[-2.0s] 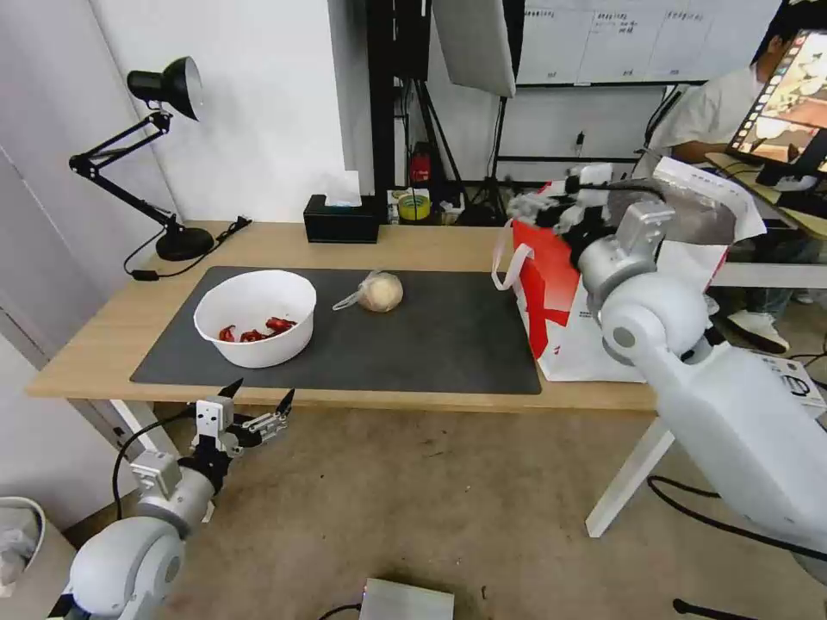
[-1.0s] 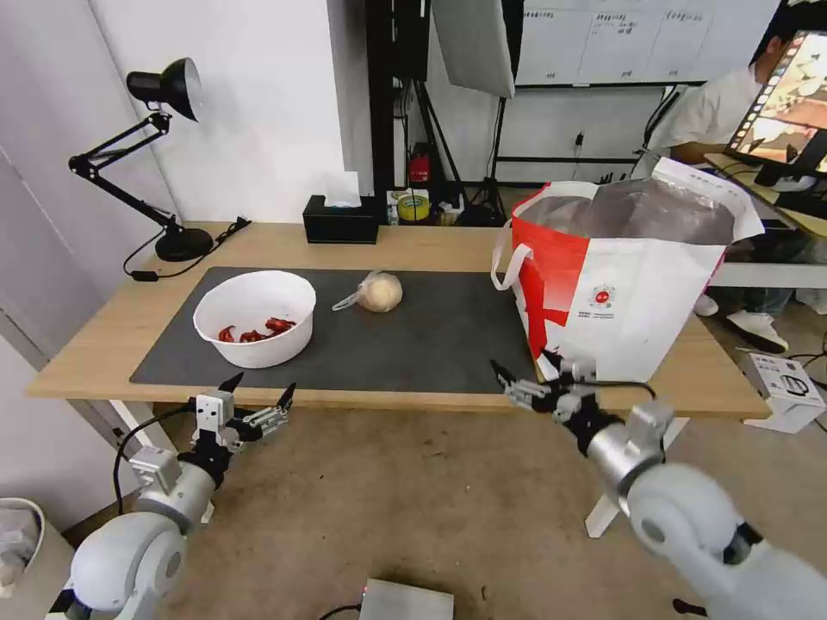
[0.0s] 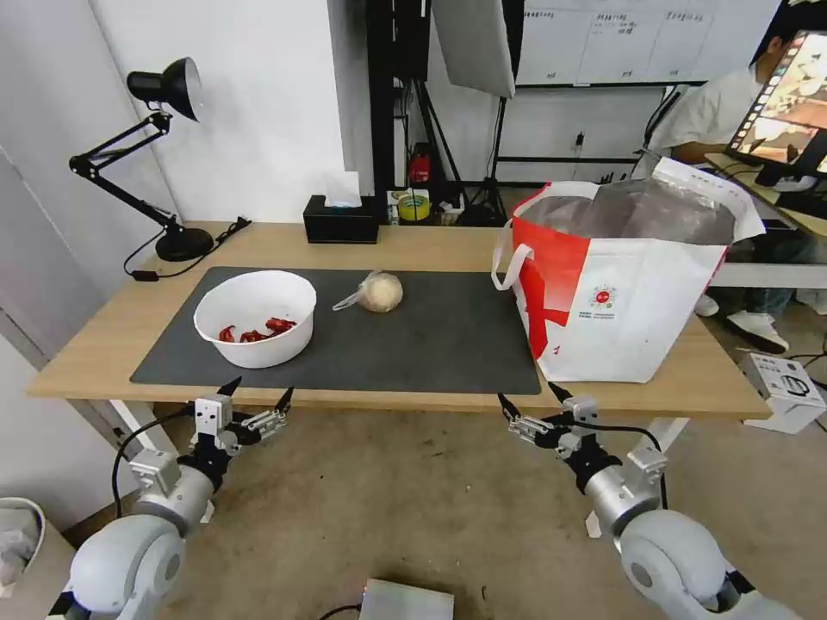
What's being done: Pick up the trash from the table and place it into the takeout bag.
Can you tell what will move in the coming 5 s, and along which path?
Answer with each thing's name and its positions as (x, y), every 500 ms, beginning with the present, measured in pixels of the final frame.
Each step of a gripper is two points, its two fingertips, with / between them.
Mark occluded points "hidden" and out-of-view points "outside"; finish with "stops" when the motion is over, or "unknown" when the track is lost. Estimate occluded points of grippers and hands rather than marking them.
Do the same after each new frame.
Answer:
bun in clear plastic wrap: (377, 292) (377, 292) (377, 292) (377, 292) (377, 292) (377, 291) (376, 291) (386, 283) (396, 276) (419, 263) (494, 230)
robot's right gripper: (550, 387)/(500, 397) (529, 369)/(482, 379) (465, 309)/(421, 318) (426, 275)/(384, 280) (402, 264)/(360, 267) (402, 276)/(361, 280) (403, 284)/(363, 290) (399, 288)/(377, 291) (398, 286)/(395, 286) (415, 261)/(413, 261) (518, 188)/(515, 189)

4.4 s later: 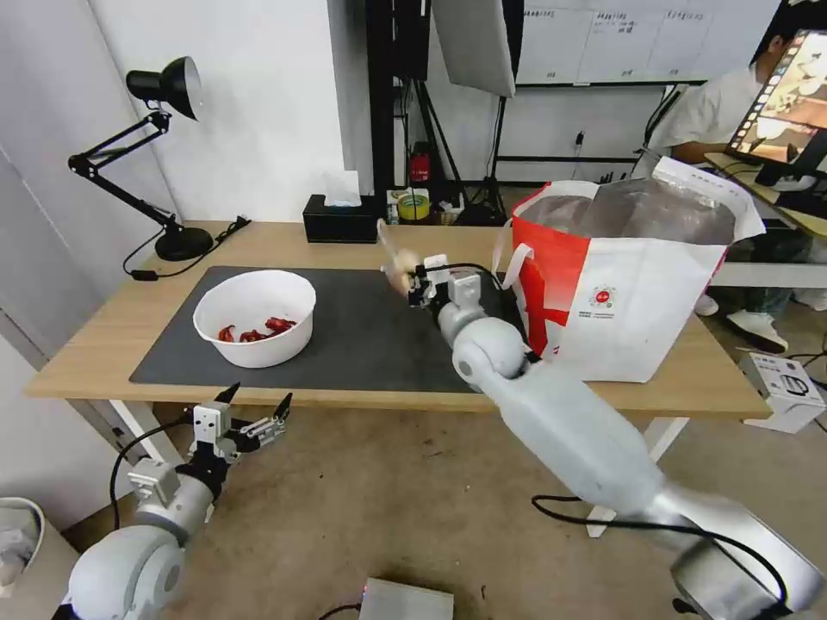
bun in clear plastic wrap: (404, 270) (479, 237) (554, 204) (628, 171) hidden hidden hidden hidden hidden hidden hidden
robot's left gripper: (237, 386)/(291, 395) (234, 391)/(290, 400) (241, 393)/(297, 402) (246, 392)/(301, 402) (248, 393)/(303, 402) (246, 387)/(302, 397) (238, 384)/(294, 393) (237, 383)/(293, 392) (235, 383)/(291, 392) (197, 334)/(255, 335) (160, 303)/(215, 294)
robot's right gripper: (411, 274)/(409, 274) (488, 202)/(485, 203) (601, 162)/(598, 162) (649, 175)/(626, 176) (669, 185)/(606, 189) (588, 203)/(529, 216) (539, 325)/(489, 343) (553, 381)/(502, 395) (555, 392)/(503, 405) stops

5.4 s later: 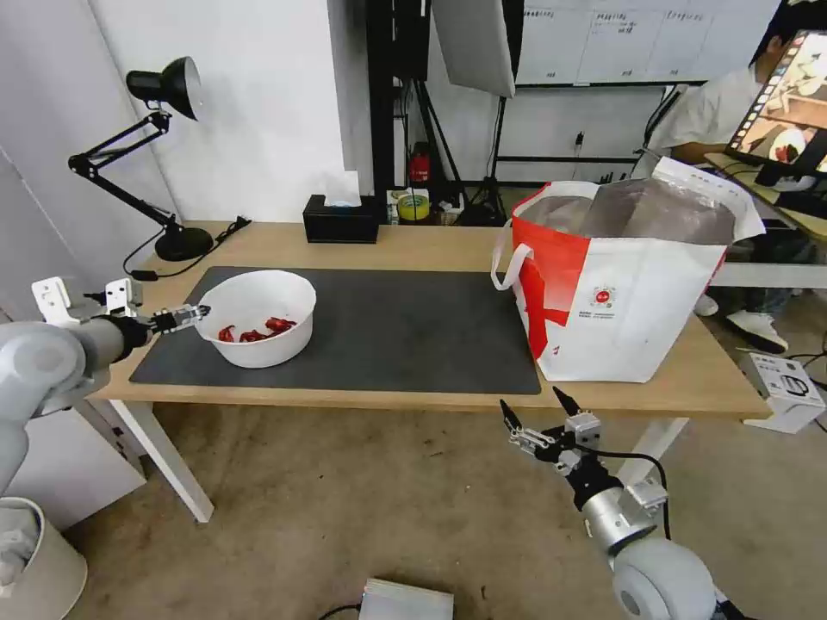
white bowl with red food scraps: (255, 318) (255, 318) (255, 318) (255, 318) (260, 321) (278, 299) (317, 254) (412, 187) (513, 161) (563, 168) (612, 160)
robot's left gripper: (159, 321)/(210, 306) (174, 324)/(222, 309) (186, 329)/(233, 315) (191, 334)/(229, 323) (214, 328)/(225, 325) (219, 321)/(219, 321) (258, 257)/(258, 257) (346, 175)/(347, 175) (453, 145)/(453, 145) (499, 151)/(499, 151) (546, 138)/(546, 138)

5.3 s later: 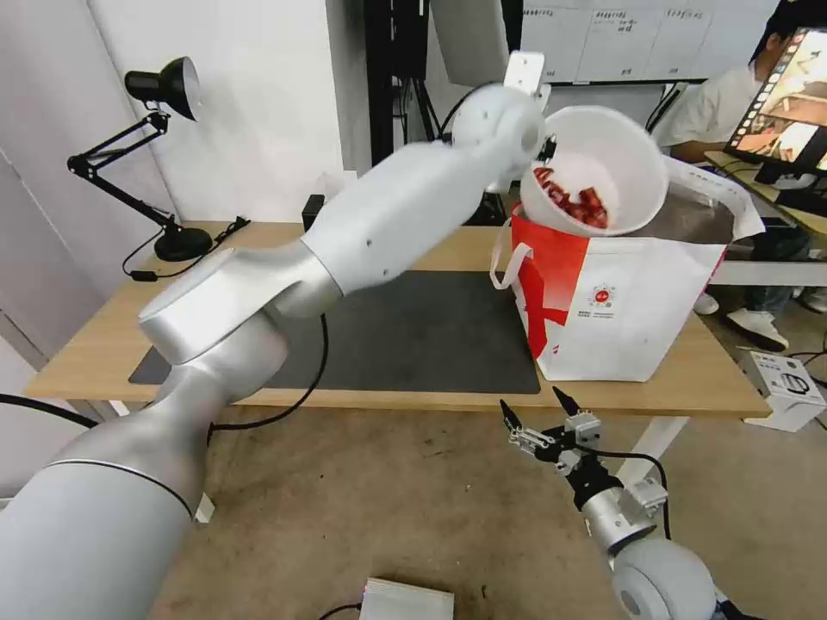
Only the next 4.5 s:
white bowl with red food scraps: (593, 172) (606, 212) hidden hidden hidden hidden hidden hidden hidden hidden
robot's left gripper: (536, 148)/(536, 148) (553, 187)/(553, 187) (542, 197)/(562, 204) (447, 167)/(496, 179) (373, 185)/(427, 197) (327, 221)/(379, 229) (241, 301)/(294, 301) (176, 340)/(235, 340) (174, 375)/(232, 373) (178, 376)/(236, 374)

